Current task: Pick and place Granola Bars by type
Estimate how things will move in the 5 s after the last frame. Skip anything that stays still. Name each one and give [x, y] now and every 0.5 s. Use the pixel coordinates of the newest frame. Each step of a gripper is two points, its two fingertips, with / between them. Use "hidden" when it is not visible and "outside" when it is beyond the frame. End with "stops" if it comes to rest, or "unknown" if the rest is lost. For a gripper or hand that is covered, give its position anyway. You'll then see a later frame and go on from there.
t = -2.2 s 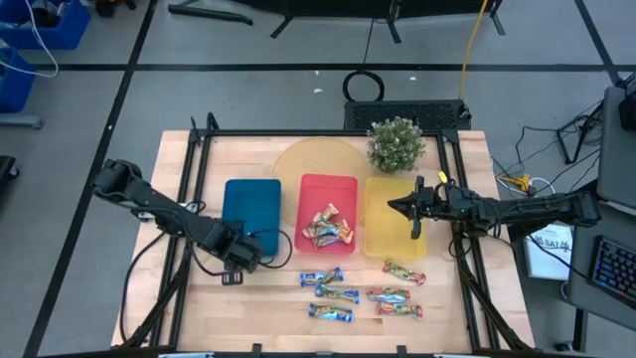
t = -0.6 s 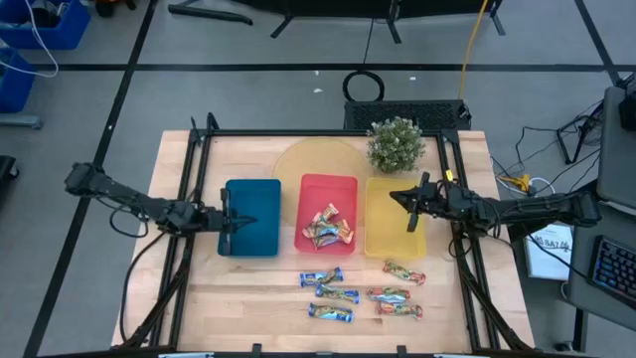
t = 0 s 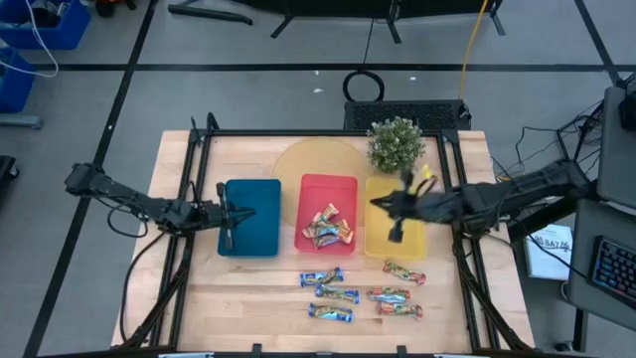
blue granola bar: [337, 293] [337, 293] [337, 293] [337, 293] [337, 293] [326, 286] [296, 247] [266, 227] [255, 220] [253, 217] [253, 225]
robot's left gripper: [256, 210]/[257, 213] [256, 211]/[257, 213] [256, 211]/[257, 213] [257, 211]/[257, 213] [256, 210]/[257, 213] [257, 211]/[257, 214] [253, 208]/[253, 211] [232, 222]/[232, 226] stops
robot's right gripper: [370, 202]/[370, 202] [337, 272]/[337, 271] [331, 319]/[331, 305] [344, 302]/[343, 290] [346, 304]/[346, 293] [344, 306]/[344, 302] [305, 252]/[305, 249] [273, 227]/[272, 224] [259, 224]/[259, 221] [258, 220]/[258, 217] [260, 225]/[260, 222]

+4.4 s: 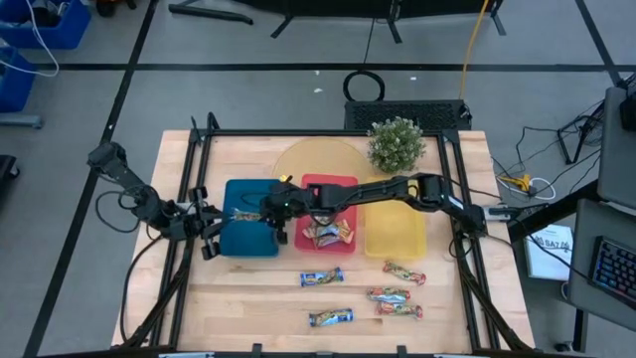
blue granola bar: [252, 216] [253, 223] [254, 230] stops
robot's left gripper: [231, 218]/[232, 222] [232, 219]/[232, 222] [232, 217]/[233, 220] [234, 212]/[235, 215] [235, 213]/[236, 216] [247, 213]/[247, 216] [293, 254]/[293, 260] [323, 284]/[320, 304] [319, 273]/[318, 291] [314, 273]/[313, 291] [313, 278]/[312, 291]
robot's right gripper: [257, 220]/[257, 217] [260, 225]/[260, 222] [260, 227]/[260, 220] [280, 226]/[279, 219] [356, 220]/[356, 220] [385, 212]/[385, 212] stops

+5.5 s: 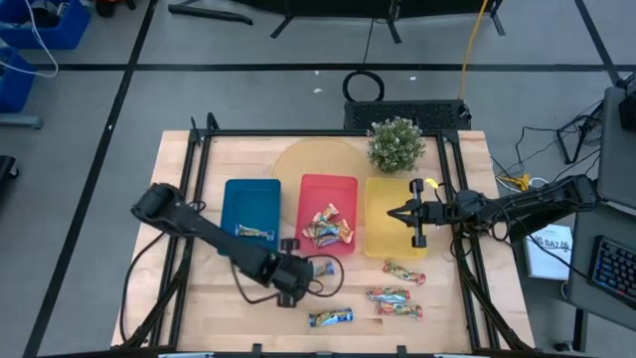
blue granola bar: [313, 271] [257, 211] [253, 214] [255, 216] stops
robot's left gripper: [305, 270]/[305, 277] [247, 214]/[248, 220] [243, 216]/[244, 221] [248, 220]/[249, 225] [250, 223]/[251, 227] [248, 219]/[250, 228] [253, 209]/[258, 227] [299, 269]/[300, 285] [333, 303]/[329, 326] [322, 297]/[318, 320] [325, 297]/[318, 316]

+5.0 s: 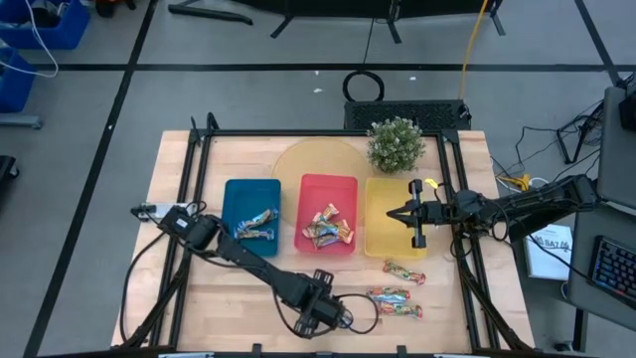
blue granola bar: [331, 317] [329, 317] [327, 317] [306, 276] [282, 243] [261, 223] [256, 225] [255, 231] hidden [255, 231] [255, 231]
robot's left gripper: [325, 297]/[318, 316] [326, 311]/[320, 324] [319, 313]/[318, 316] [292, 280]/[291, 283] [252, 222]/[252, 225] [244, 225]/[245, 227] [245, 232]/[245, 236] [242, 222]/[245, 237] [280, 244]/[281, 259] [292, 290]/[292, 290] [282, 235]/[282, 236]

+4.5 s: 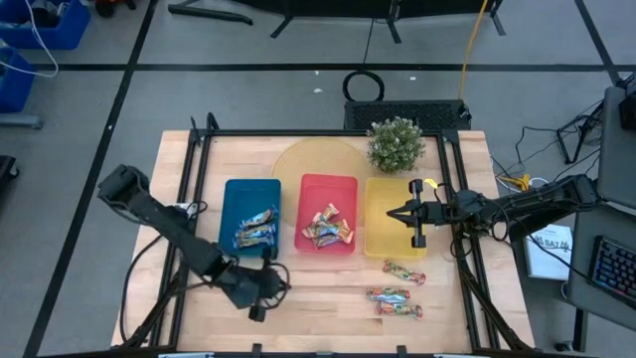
robot's left gripper: [292, 290]/[292, 290] [282, 235]/[282, 236] [258, 206]/[258, 206] [257, 223]/[257, 223] [252, 220]/[252, 221] [254, 222]/[254, 222] [254, 220]/[253, 223] [254, 218]/[253, 222] [254, 216]/[254, 220] stops
robot's right gripper: [386, 212]/[386, 212] [386, 212]/[386, 212] [386, 212]/[386, 212] [386, 212]/[386, 212] [385, 213]/[385, 213] [385, 213]/[385, 213] [377, 206]/[377, 206] [362, 228]/[362, 228] [379, 292]/[379, 292] [388, 320]/[390, 310] [394, 319]/[396, 305]

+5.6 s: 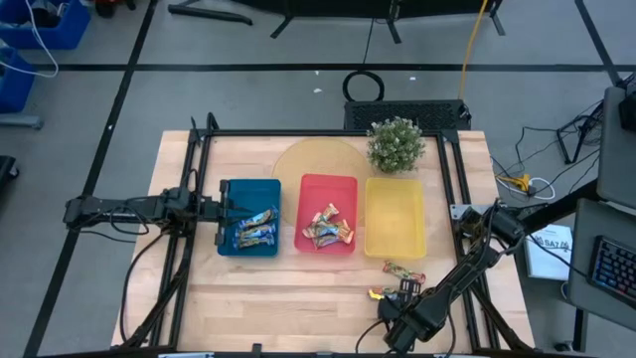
red and green granola bar: hidden hidden [392, 262] [391, 251] [391, 237] [391, 224] stops
robot's right gripper: [399, 319]/[401, 307] [396, 310]/[397, 307] [388, 286]/[388, 284] [391, 215]/[391, 213] [394, 222]/[394, 220] [392, 227]/[392, 219] [393, 224]/[395, 214] [384, 271]/[385, 260] [380, 294]/[381, 281] [380, 293]/[380, 281] [378, 289]/[378, 284]

